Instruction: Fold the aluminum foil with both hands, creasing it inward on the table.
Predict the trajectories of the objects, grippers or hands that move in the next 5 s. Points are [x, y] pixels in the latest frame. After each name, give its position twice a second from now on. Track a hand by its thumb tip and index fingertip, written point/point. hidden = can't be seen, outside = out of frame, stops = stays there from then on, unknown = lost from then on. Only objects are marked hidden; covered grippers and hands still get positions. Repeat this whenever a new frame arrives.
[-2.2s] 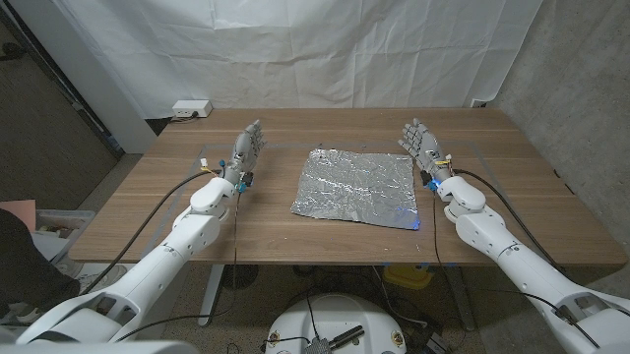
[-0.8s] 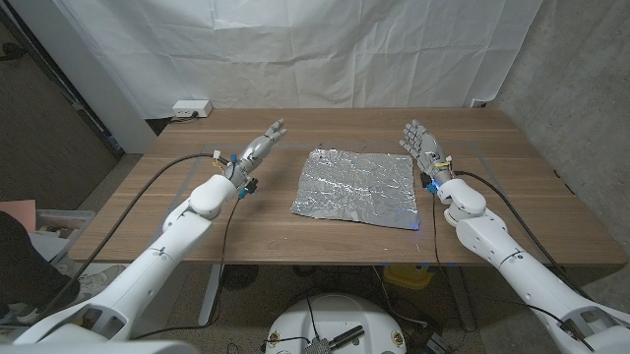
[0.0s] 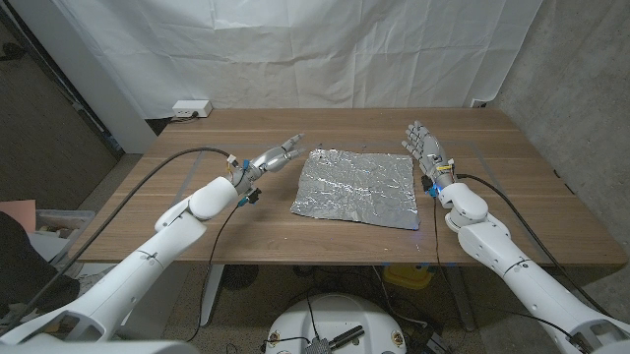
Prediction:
left robot hand: [304, 148]/[302, 135] [307, 164]/[312, 145] [314, 177]/[321, 156] [322, 185]/[326, 166] [324, 192]/[328, 175] [323, 196]/[329, 180] stops
right robot hand: [417, 121]/[409, 126] [417, 122]/[410, 126] [417, 123]/[410, 127] [418, 123]/[409, 127] [418, 122]/[411, 126] [418, 118]/[411, 123] [417, 121]/[414, 126] [418, 126]/[417, 133] [419, 134]/[419, 141] [417, 136]/[417, 145] [416, 138]/[415, 148]

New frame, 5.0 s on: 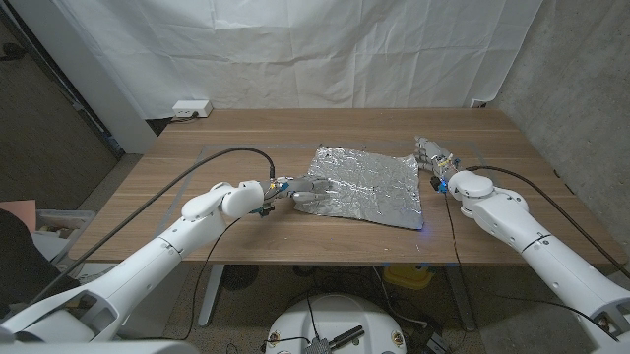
right robot hand: [416, 138]/[415, 148] [415, 137]/[414, 151] [415, 138]/[415, 152] [423, 136]/[420, 151] [424, 136]/[417, 151] [419, 134]/[411, 148] [412, 135]/[409, 146] [408, 146]/[410, 152] [409, 150]/[411, 155] [405, 148]/[412, 157] [402, 150]/[410, 159]

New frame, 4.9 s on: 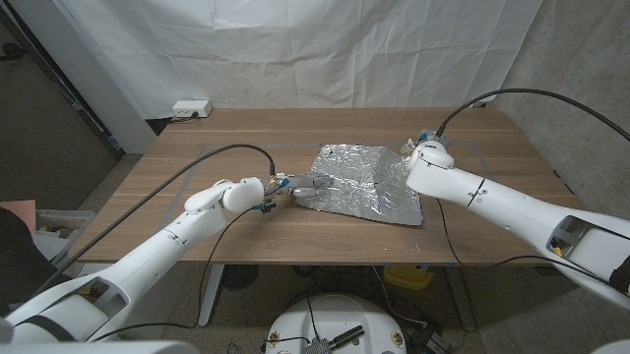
aluminum foil sheet: [363, 184] [363, 184] [362, 184] [361, 183] [360, 183] [359, 183] [357, 183] [357, 181] [358, 178] [356, 175] [351, 175]
right robot hand: [403, 149]/[411, 158] [402, 150]/[408, 159] [400, 150]/[407, 159] [398, 150]/[405, 158] [398, 151]/[403, 157] [397, 151]/[402, 157] [395, 150]/[399, 155] [390, 147]/[394, 150] [379, 140]/[383, 143] [368, 135]/[372, 139] [360, 131]/[362, 136]

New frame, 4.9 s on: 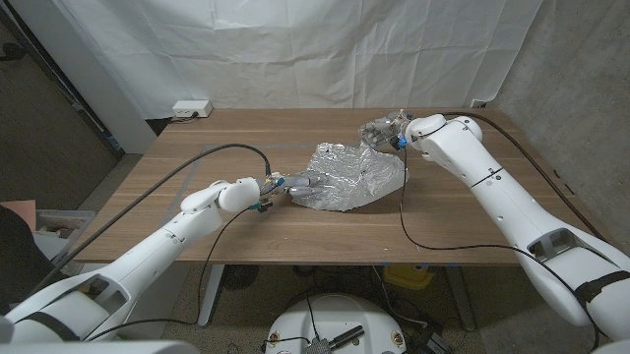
aluminum foil sheet: [351, 175] [346, 175] [340, 174] [335, 174] [333, 173] [331, 173] [330, 172] [328, 171] [326, 170] [322, 170] [318, 171]
left robot hand: [321, 191]/[329, 177] [322, 191]/[329, 177] [322, 191]/[330, 177] [321, 190]/[329, 177] [321, 190]/[329, 176] [321, 190]/[329, 176] [322, 189]/[330, 175] [322, 188]/[330, 175] [322, 187]/[329, 175] [319, 185]/[326, 172] [312, 180]/[319, 168]
right robot hand: [360, 132]/[363, 137] [354, 129]/[356, 133] [349, 128]/[351, 125] [345, 130]/[352, 122] [345, 132]/[353, 121] [344, 134]/[354, 121] [341, 135]/[354, 121] [338, 134]/[348, 121] [333, 136]/[335, 126] [329, 141]/[327, 130] [328, 143]/[326, 131]

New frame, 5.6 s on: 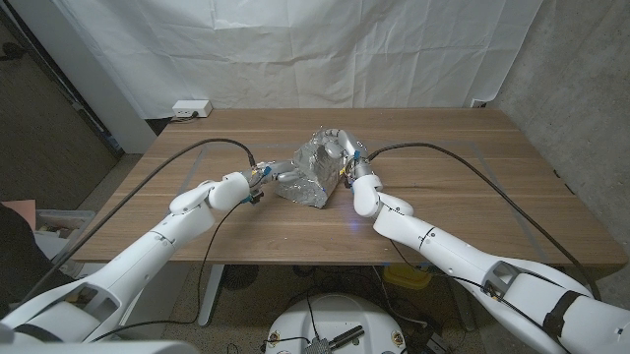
aluminum foil sheet: [312, 172] [311, 175] [312, 173] [310, 172] [309, 171] [309, 172] [308, 174] [307, 174] [305, 176] [301, 180] [302, 181]
left robot hand: [304, 175]/[310, 162] [302, 178]/[309, 165] [302, 179]/[309, 164] [300, 169]/[306, 151] [299, 154]/[301, 144] [299, 137]/[293, 133] [287, 120]/[282, 108] [283, 120]/[280, 101] [286, 127]/[284, 108] stops
right robot hand: [326, 145]/[325, 132] [328, 140]/[327, 129] [328, 137]/[327, 127] [329, 136]/[328, 126] [330, 135]/[329, 125] [330, 134]/[329, 124] [330, 136]/[329, 126] [326, 145]/[327, 136] [321, 162]/[322, 152] [315, 175]/[318, 164] [313, 181]/[316, 170]

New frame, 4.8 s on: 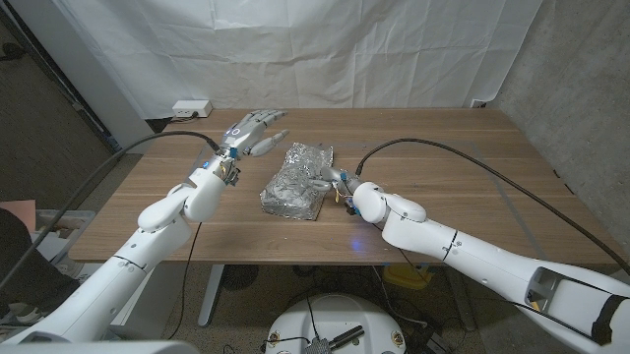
aluminum foil sheet: [298, 183] [307, 178] [316, 174] stops
right robot hand: [311, 183]/[315, 172] [317, 179]/[319, 168] [323, 175]/[322, 163] [322, 172]/[321, 161] [319, 169]/[318, 159] [316, 170]/[316, 160] [314, 178]/[315, 166] [312, 186]/[315, 173] [308, 178]/[311, 165] [304, 166]/[306, 154] [300, 154]/[301, 143]

